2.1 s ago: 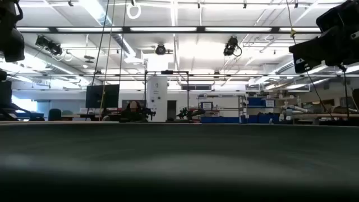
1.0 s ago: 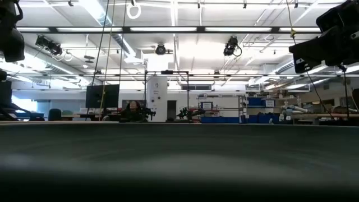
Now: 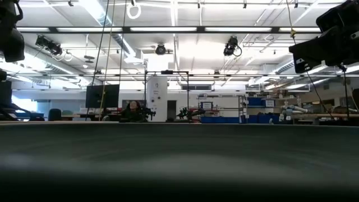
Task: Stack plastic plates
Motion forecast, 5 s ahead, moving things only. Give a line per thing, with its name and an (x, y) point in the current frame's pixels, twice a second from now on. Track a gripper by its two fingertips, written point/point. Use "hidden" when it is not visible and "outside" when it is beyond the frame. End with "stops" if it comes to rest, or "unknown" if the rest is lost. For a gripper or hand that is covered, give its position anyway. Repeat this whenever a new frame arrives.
robot's left gripper: outside outside outside outside outside outside outside outside outside (85, 8)/(84, 7) (95, 27)/(94, 23)
robot's right gripper: (291, 49)/(290, 50) (291, 49)/(290, 50) (291, 49)/(290, 50) (288, 52)/(287, 52) (288, 51)/(287, 51) (284, 35)/(283, 35) (281, 18)/(280, 20) (275, 27)/(275, 28) (230, 34)/(230, 34) (274, 75)/(275, 76) (289, 109)/(298, 109)

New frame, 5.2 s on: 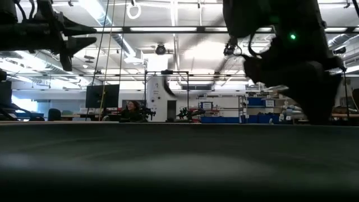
green translucent plastic plate: hidden hidden hidden (338, 123) (279, 116) (220, 108) (202, 119) hidden hidden hidden (194, 122)
robot's left gripper: (98, 40)/(96, 32) (98, 43)/(96, 30) (98, 42)/(96, 29) (97, 39)/(95, 26) (94, 41)/(92, 29) (96, 57)/(94, 50) (92, 57)/(88, 44) (99, 42)/(93, 27) (99, 42)/(94, 26) (99, 41)/(95, 25) (99, 39)/(92, 23)
robot's right gripper: (327, 131)/(333, 123) (326, 135)/(331, 126) (331, 148)/(331, 138) (325, 144)/(325, 143) (256, 79)/(256, 79) (242, 106)/(242, 106) (230, 116)/(224, 112) (251, 129)/(235, 121) (249, 142)/(234, 132) (240, 142)/(229, 134) (227, 134)/(227, 134)

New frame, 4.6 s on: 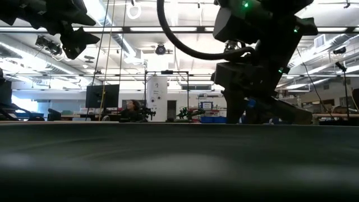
green translucent plastic plate: hidden (194, 122) (185, 103) (187, 112) (186, 122) (186, 126) hidden hidden hidden hidden hidden
pink translucent plastic plate: hidden hidden hidden hidden hidden hidden hidden hidden hidden (175, 118) (171, 96)
robot's left gripper: (99, 41)/(95, 25) (99, 39)/(92, 23) (101, 41)/(96, 26) (108, 38)/(106, 21) (118, 50)/(117, 34) (96, 63)/(96, 45) (92, 63)/(95, 48) outside outside outside outside
robot's right gripper: (239, 142)/(230, 135) (215, 124)/(214, 123) (198, 105)/(198, 105) (197, 110)/(197, 110) (198, 126)/(198, 126) (197, 118)/(195, 113) (197, 118)/(195, 113) (196, 123)/(192, 118) (194, 133)/(189, 128) (192, 127)/(191, 126) (180, 73)/(180, 73)

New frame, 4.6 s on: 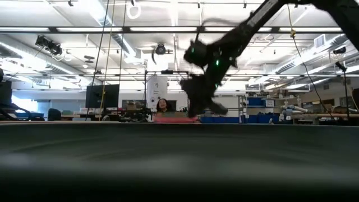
pink translucent plastic plate: (175, 118) (170, 90) (164, 62) (154, 30) (153, 30) (148, 24) (149, 19) (125, 23) (100, 39) (86, 34) (77, 68)
robot's left gripper: outside outside outside (145, 6)/outside (152, 4)/outside (148, 12)/(131, 3) (141, 18)/(140, 18) (118, 14)/(117, 14) (95, 35)/(94, 34) (86, 35)/(86, 34) (80, 68)/(80, 68)
robot's right gripper: (187, 117)/(187, 117) (179, 65)/(179, 65) (176, 28)/(176, 29) outside outside outside outside outside outside outside outside

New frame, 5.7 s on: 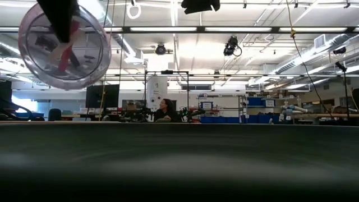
pink translucent plastic plate: (65, 45) (56, 66) (47, 87) (45, 100) hidden hidden hidden hidden hidden hidden hidden
peach plastic plate: (56, 126) (56, 126) (56, 126) (56, 126) (56, 126) (56, 126) (56, 126) (56, 126) (56, 126) (60, 123) (80, 104)
robot's left gripper: (67, 44)/(66, 43) (70, 65)/(70, 65) (48, 93)/(48, 94) (53, 102)/(53, 104) (34, 102)/(33, 108) (57, 110)/(64, 110) (59, 111)/(67, 113) (59, 123)/(65, 125) (64, 124)/(64, 125) (66, 128)/(69, 130) (67, 135)/(67, 136)
robot's right gripper: (181, 7)/(186, 12) (182, 6)/(186, 12) (182, 4)/(186, 10) (183, 0)/(187, 8) (201, 14)/(203, 24) (220, 17)/(211, 27) (211, 22)/(205, 31) (207, 15)/(205, 28) (200, 4)/(203, 22) outside/(201, 18) (198, 4)/(201, 20)

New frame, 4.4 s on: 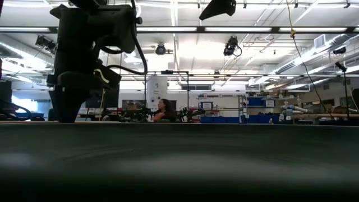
peach plastic plate: (56, 126) (76, 108) (96, 90) (103, 88) (93, 109) (85, 119) (80, 120) (83, 121) (98, 120) (137, 120) (169, 120)
robot's left gripper: (65, 128)/(68, 130) (65, 136)/(66, 138) (91, 92)/(91, 92) (109, 82)/(109, 83) (99, 110)/(99, 111) (93, 121)/(93, 122) (87, 123)/(90, 124) (94, 123)/(97, 124) (93, 127)/(94, 128) (116, 115)/(114, 116) (133, 124)/(130, 125)
robot's right gripper: outside/(201, 18) (199, 2)/(201, 19) (195, 13)/(199, 24) (195, 21)/(198, 36) (204, 15)/(207, 34) (203, 16)/(205, 35) (207, 4)/(205, 28) outside/(207, 8) (228, 1)/(229, 21) (229, 6)/(230, 24) (270, 50)/(250, 55)

